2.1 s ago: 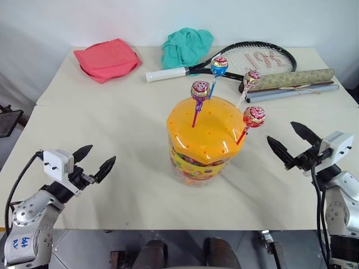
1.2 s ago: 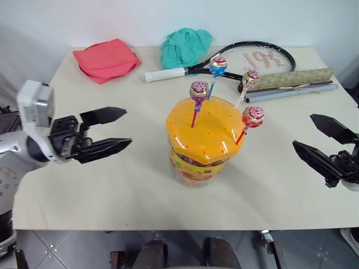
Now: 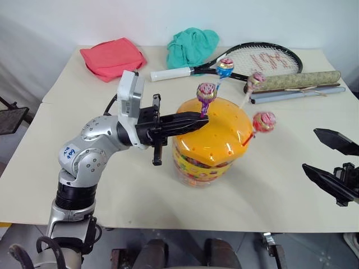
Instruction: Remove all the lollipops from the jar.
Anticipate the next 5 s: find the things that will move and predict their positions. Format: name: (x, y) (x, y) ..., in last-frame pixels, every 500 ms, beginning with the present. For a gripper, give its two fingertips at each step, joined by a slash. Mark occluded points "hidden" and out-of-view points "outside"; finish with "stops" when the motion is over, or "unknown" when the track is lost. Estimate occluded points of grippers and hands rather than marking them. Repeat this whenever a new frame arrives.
purple lollipop: (205, 100) (97, 78) (101, 115) (116, 121) (123, 121) hidden hidden hidden (121, 110) (116, 112) (111, 113)
blue lollipop: (223, 75) (209, 74) (213, 74) (221, 75) (223, 75) (216, 75) (171, 100) (97, 143) (41, 173) (64, 155) (88, 137)
red lollipop: (261, 126) (252, 123) (253, 123) (261, 123) (264, 124) (258, 123) (259, 123) (262, 123) (264, 124) (259, 124) (253, 123)
pale pink lollipop with white stick: (254, 86) (243, 84) (247, 86) (255, 86) (258, 86) (251, 85) (252, 85) (256, 86) (259, 87) (253, 87) (246, 86)
left gripper: (207, 116)/(209, 120) (107, 92)/(109, 95) (87, 115)/(93, 124) (75, 111)/(88, 127) (134, 86)/(144, 112) (201, 79)/(204, 101) (176, 109)/(176, 120) (104, 149)/(105, 154) (48, 177)/(50, 179) (80, 152)/(83, 167) (112, 128)/(115, 155)
right gripper: (314, 129)/(302, 164) (322, 114)/(307, 150) (327, 110)/(312, 144) (333, 107)/(317, 140) (346, 104)/(329, 136) (357, 111)/(342, 141) (342, 114)/(330, 147) (313, 118)/(306, 156) (291, 123)/(287, 164) (289, 121)/(282, 161) (288, 119)/(276, 158)

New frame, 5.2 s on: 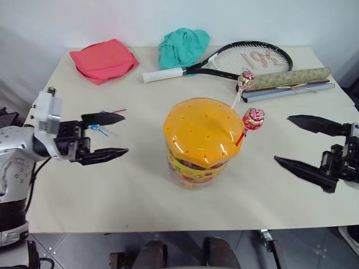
red lollipop: (251, 123) (260, 114) (274, 103) (324, 95) (307, 155) (297, 156) (300, 156) (303, 156) stops
pale pink lollipop with white stick: (244, 86) (244, 84) (244, 83) (246, 82) (238, 81) (238, 81) (239, 80) (239, 81) (270, 109) (300, 136) (325, 158)
left gripper: (125, 118)/(128, 150) (127, 123)/(129, 155) (121, 126)/(123, 158) (121, 126)/(123, 159) (122, 134)/(125, 166) (111, 129)/(116, 160) (106, 129)/(112, 159) (103, 128)/(110, 157) (115, 130)/(120, 162) (127, 133)/(131, 166) (130, 134)/(136, 167)
right gripper: (287, 118)/(274, 157) (269, 116)/(260, 144) (259, 110)/(254, 121) (307, 104)/(305, 106) (305, 160)/(303, 162) (319, 133)/(306, 152) (268, 108)/(260, 123) (225, 90)/(223, 98) (265, 116)/(259, 123) (304, 142)/(294, 149) (338, 159)/(320, 169)

